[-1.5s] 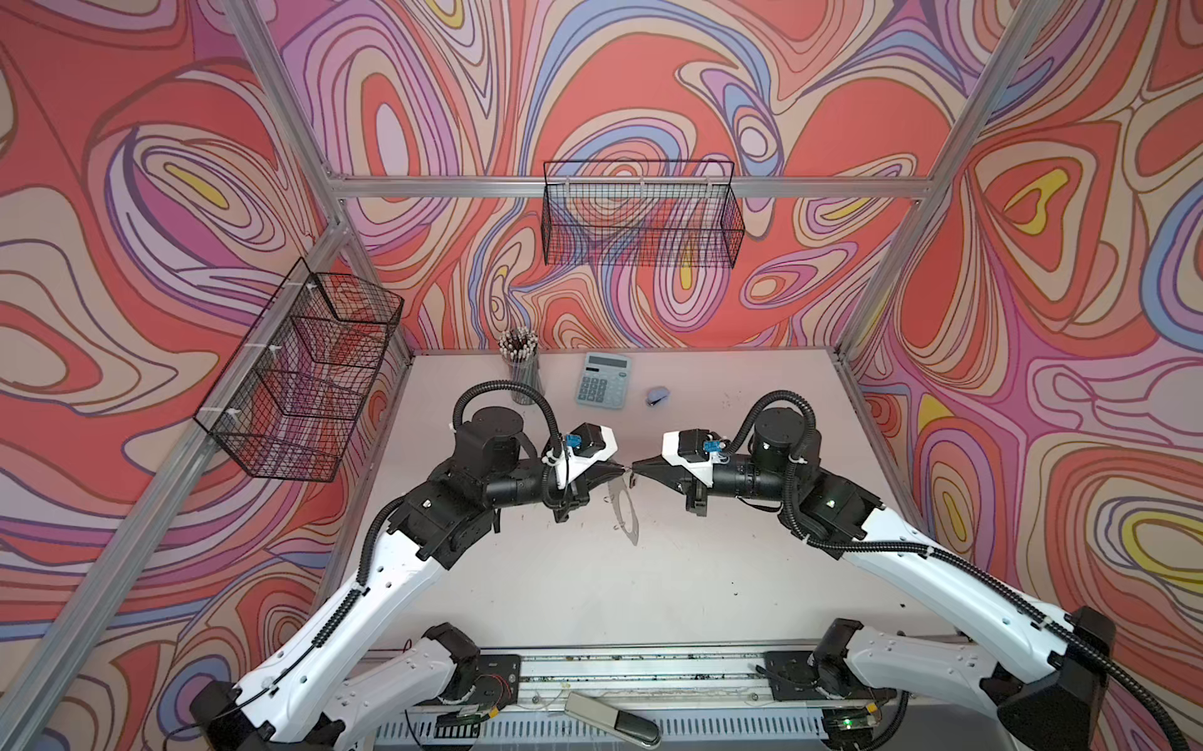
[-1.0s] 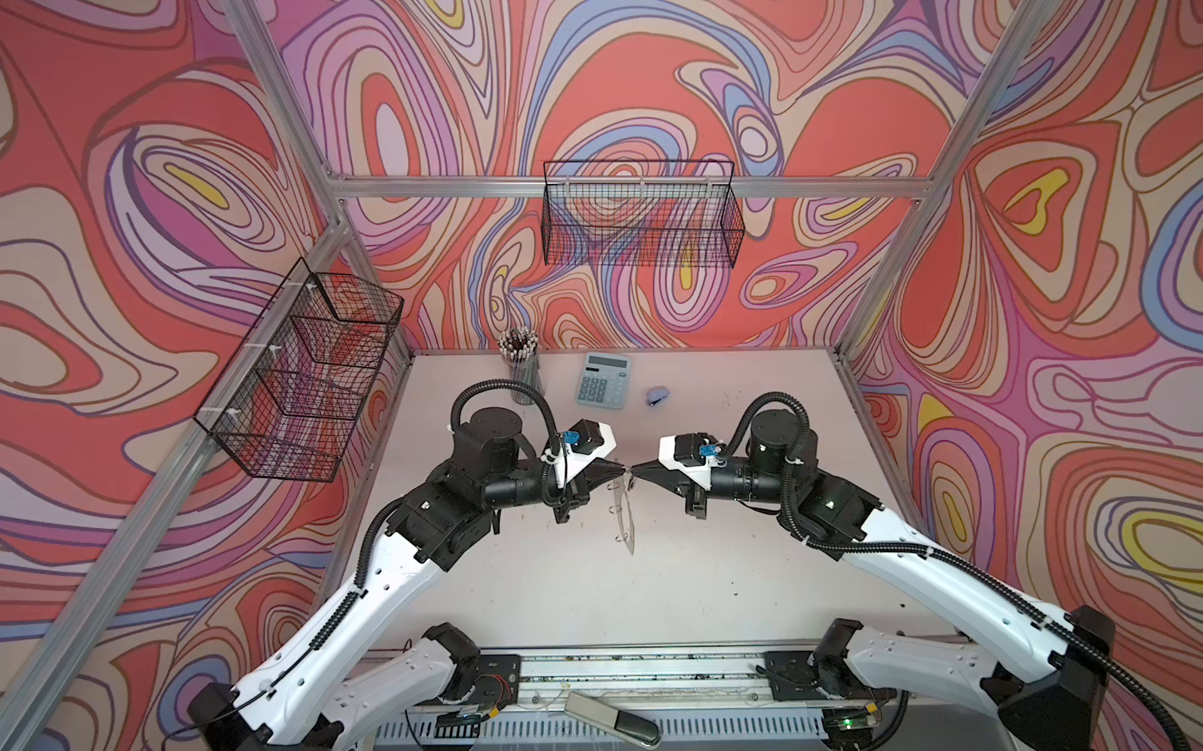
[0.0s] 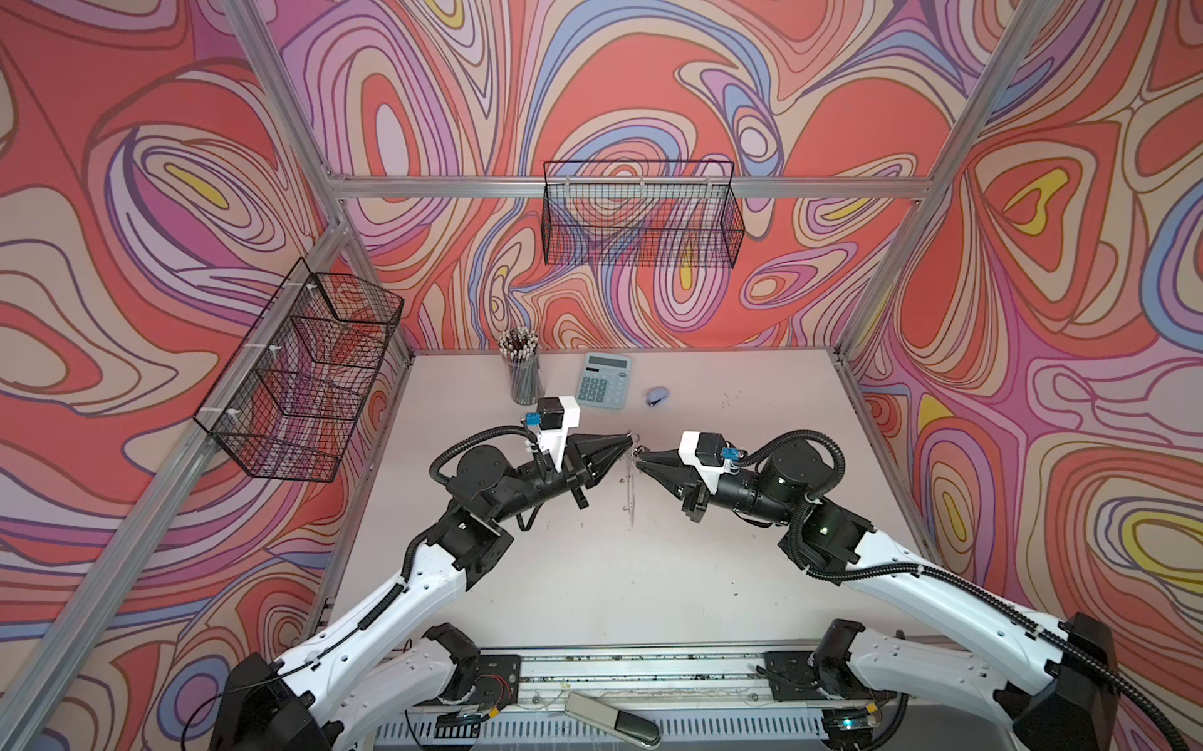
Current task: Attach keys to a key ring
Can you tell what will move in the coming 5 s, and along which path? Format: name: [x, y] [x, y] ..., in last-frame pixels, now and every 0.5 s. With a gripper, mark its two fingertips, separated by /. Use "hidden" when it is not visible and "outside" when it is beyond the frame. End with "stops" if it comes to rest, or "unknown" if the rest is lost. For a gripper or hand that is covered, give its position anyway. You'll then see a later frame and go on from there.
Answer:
large flat metal key ring: [630, 483] [631, 474] [632, 466] [633, 459] [631, 457] [630, 456] [631, 463] [628, 477] [621, 492] stops
robot's left gripper: [630, 439]/[630, 439] [631, 419]/[631, 419] [632, 415]/[632, 415] [635, 413]/[635, 413] [635, 414]/[635, 414] [635, 414]/[635, 414] [616, 406]/[621, 414] [621, 434]/[625, 444] [623, 446]/[626, 454] stops
robot's right gripper: [637, 463]/[638, 458] [651, 447]/[665, 426] [656, 409]/[669, 393] [651, 411]/[654, 398] [645, 412]/[645, 406] [640, 416]/[640, 415] [637, 420]/[637, 419] [640, 437]/[640, 436] [632, 452]/[632, 452] [631, 455]/[631, 454] [632, 452]/[634, 445]

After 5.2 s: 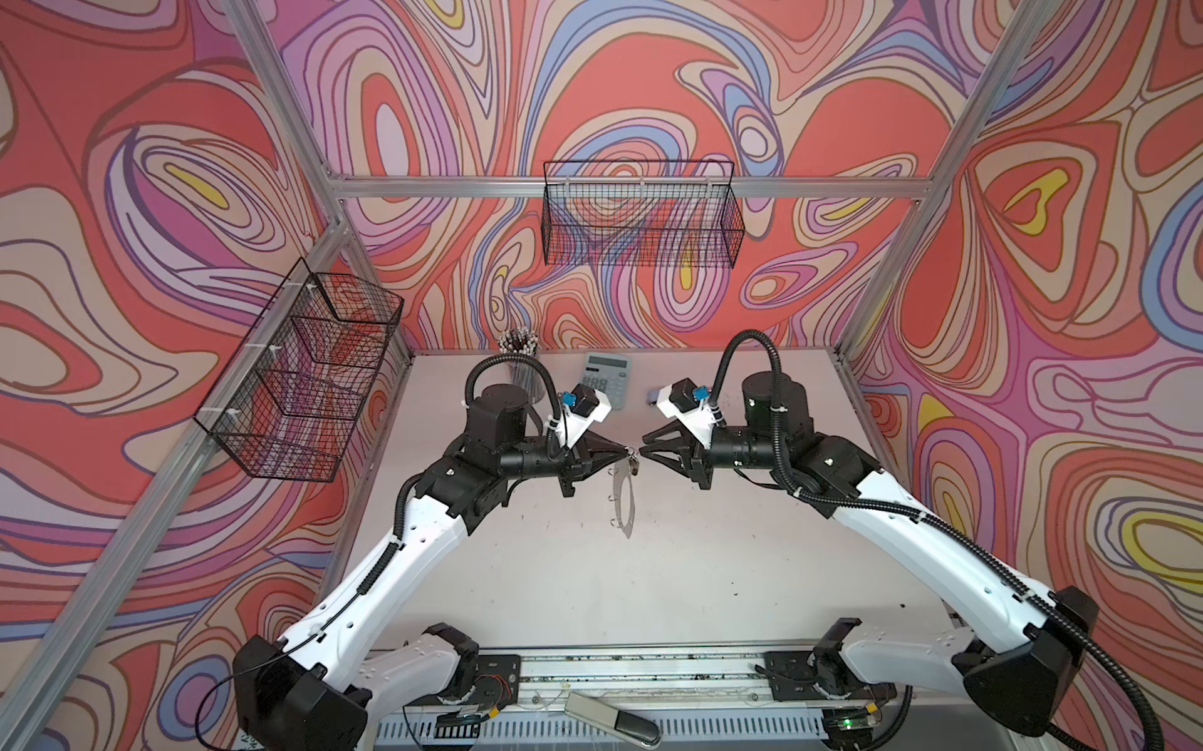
large flat metal key ring: [624, 494] [625, 490] [627, 486] [628, 480] [629, 470] [630, 460] [623, 464] [624, 460] [635, 456] [641, 471] [633, 486]
key with black tag: [633, 466] [635, 462] [636, 458] [638, 453] [641, 445] [645, 437] [644, 439] [643, 439] [644, 440] [647, 449] [644, 462]
robot's left gripper: [625, 451]/[625, 452] [626, 441]/[626, 441] [626, 442]/[626, 442] [629, 436]/[629, 436] [634, 423]/[634, 423] [633, 415]/[633, 415] [633, 414]/[633, 414] [634, 415]/[634, 415] [635, 415]/[636, 418] [623, 419]/[628, 428] [622, 453]/[626, 461]
robot's right gripper: [641, 451]/[644, 441] [635, 453]/[637, 446] [636, 448]/[638, 439] [635, 446]/[635, 446] [634, 450]/[635, 444] [658, 435]/[662, 424] [645, 416]/[645, 406] [640, 417]/[640, 413] [639, 416]/[639, 416] [647, 426]/[647, 425] [636, 444]/[636, 444]

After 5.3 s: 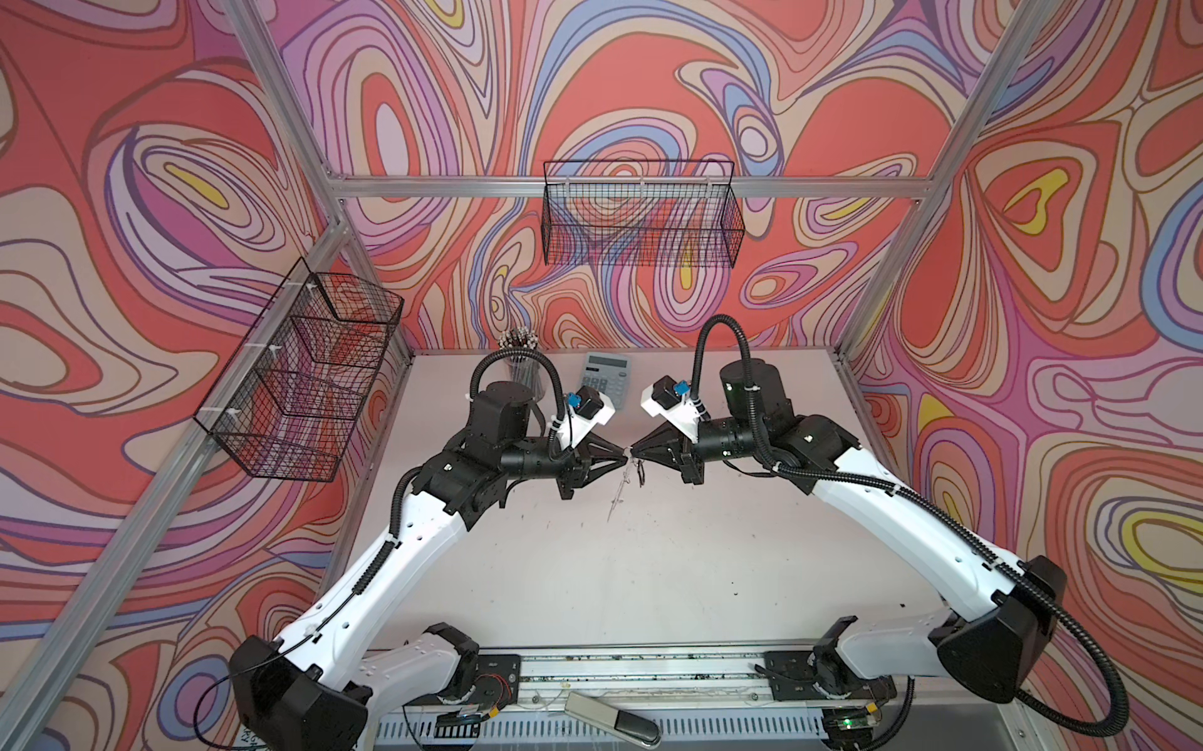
robot's left gripper: [622, 453]/[625, 460] [624, 455]/[625, 458] [626, 454]/[626, 454] [623, 443]/[623, 443] stops

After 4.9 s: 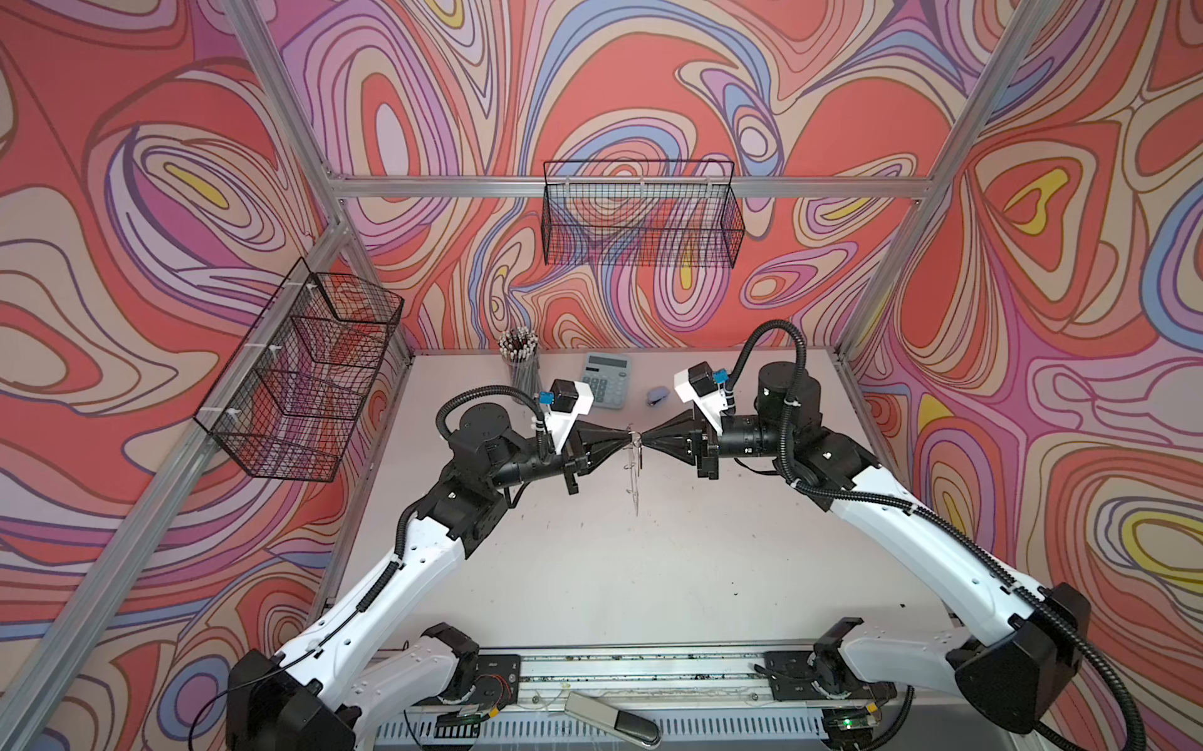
robot's left gripper: [629, 436]/[629, 436] [626, 429]/[626, 430] [629, 422]/[629, 423] [624, 414]/[624, 414] [626, 415]/[626, 415] [625, 414]/[626, 414] [627, 416]/[627, 416] [624, 414]/[628, 420] [619, 436]/[624, 445] [624, 453]/[628, 461] [626, 453]/[627, 458]
robot's right gripper: [642, 440]/[642, 440] [639, 438]/[640, 438] [642, 442]/[642, 437] [651, 428]/[651, 416] [636, 425]/[636, 412] [636, 416]/[639, 405] [631, 417]/[631, 414] [629, 416]/[629, 416] [640, 441]/[640, 440] [636, 452]/[636, 452] [632, 458]/[632, 457]

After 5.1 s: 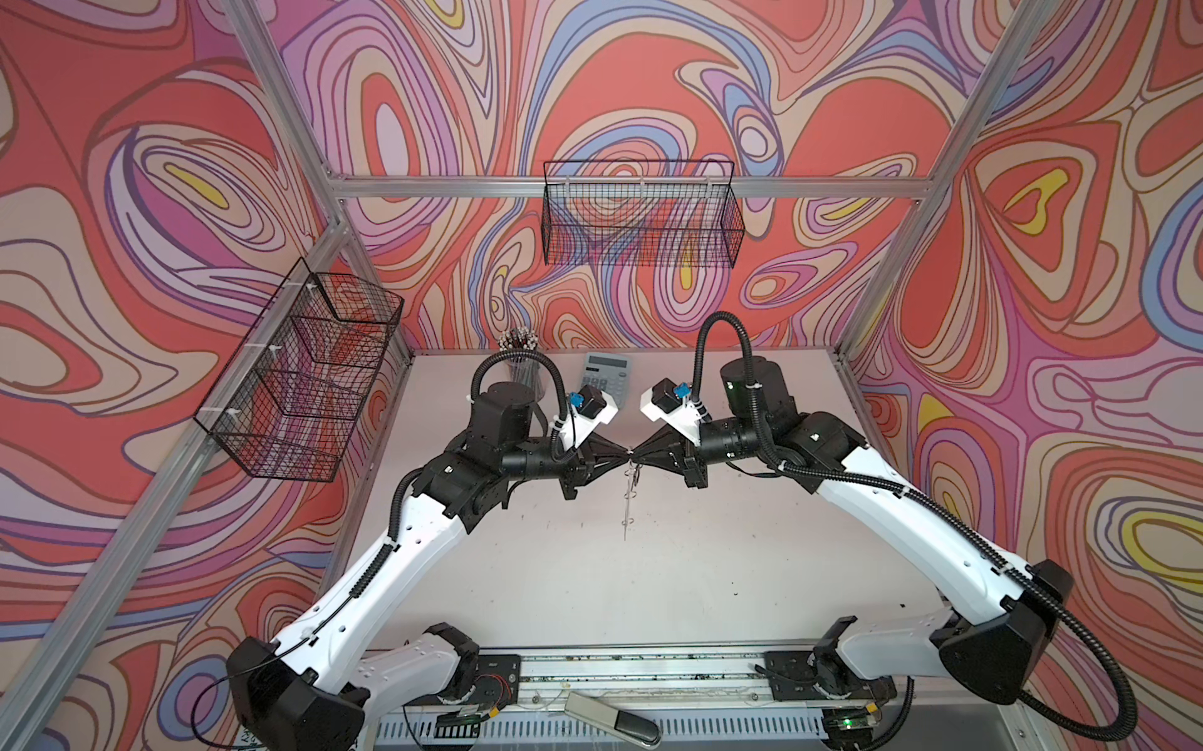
large flat metal key ring: [630, 496] [635, 496] [630, 480] [638, 471] [638, 471] [635, 468] [635, 471] [635, 468] [635, 456] [601, 449] [581, 428]
key with black tag: [637, 473] [639, 473] [641, 454] [641, 445] [641, 443] [644, 443] [647, 432] [651, 421] [656, 409] [618, 424] [598, 417]
robot's left gripper: [626, 453]/[628, 457] [629, 455]/[629, 456] [629, 441]/[629, 441] [631, 430]/[631, 430] [632, 428]/[632, 428] [633, 428]/[633, 428] [634, 428]/[634, 428] [637, 432]/[637, 432] [621, 421]/[635, 440] [544, 403]/[577, 424] [525, 407]/[563, 423]
robot's right gripper: [632, 458]/[632, 457] [633, 458]/[634, 451] [649, 445]/[650, 434] [643, 440]/[644, 431] [643, 459]/[645, 445] [630, 464]/[634, 449] [642, 437]/[642, 437] [645, 431]/[646, 431] [654, 420]/[654, 419] [618, 430]/[618, 430] [590, 414]/[590, 413]

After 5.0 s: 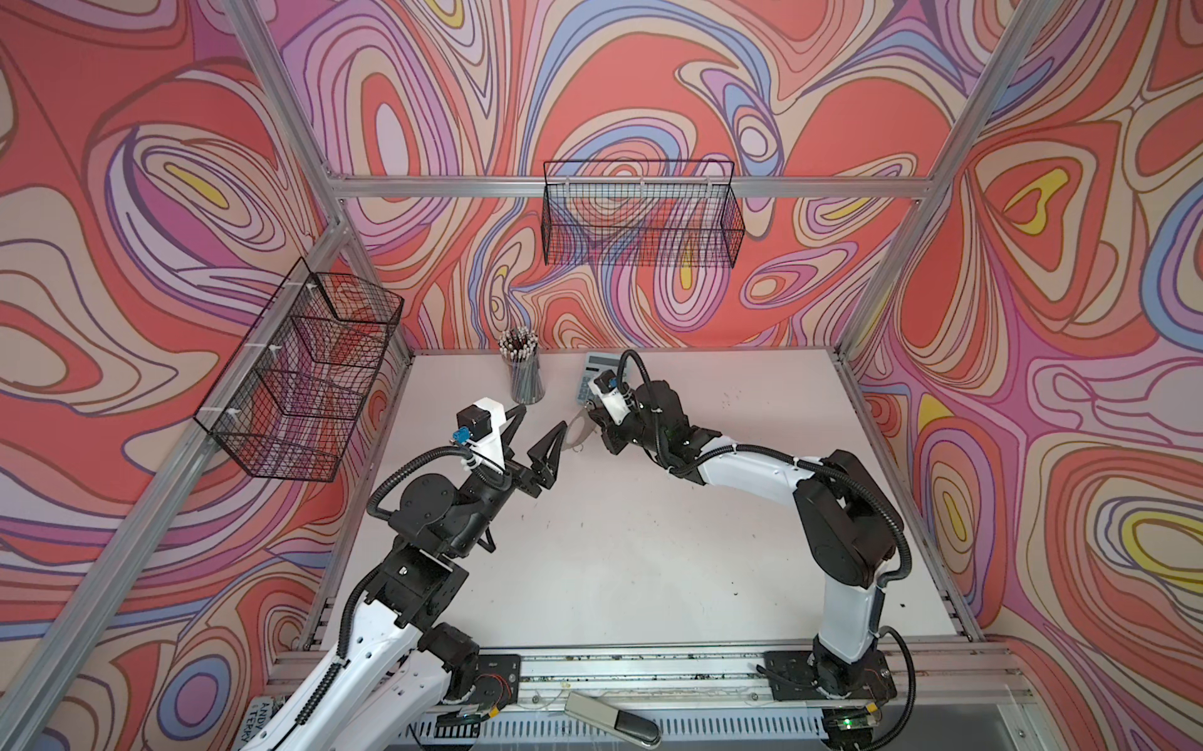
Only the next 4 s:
large flat metal key ring: [581, 428] [593, 447] [608, 467] stops
key with black tag: [598, 417] [624, 454] [648, 486] [651, 501] stops
robot's left gripper: [525, 407]/[563, 423] [527, 408]/[566, 424] [530, 410]/[568, 425] [527, 417]/[566, 430] [505, 422]/[557, 426] [468, 451]/[514, 449] [467, 449]/[513, 447] [460, 460]/[506, 459] [453, 457]/[499, 453]
robot's right gripper: [590, 413]/[590, 413] [622, 459]/[622, 458] [649, 493]/[649, 493] [657, 501]/[663, 497] [681, 460]/[707, 455] [768, 428]/[819, 438] [779, 412]/[827, 424] [765, 454]/[811, 461] [767, 431]/[811, 439]

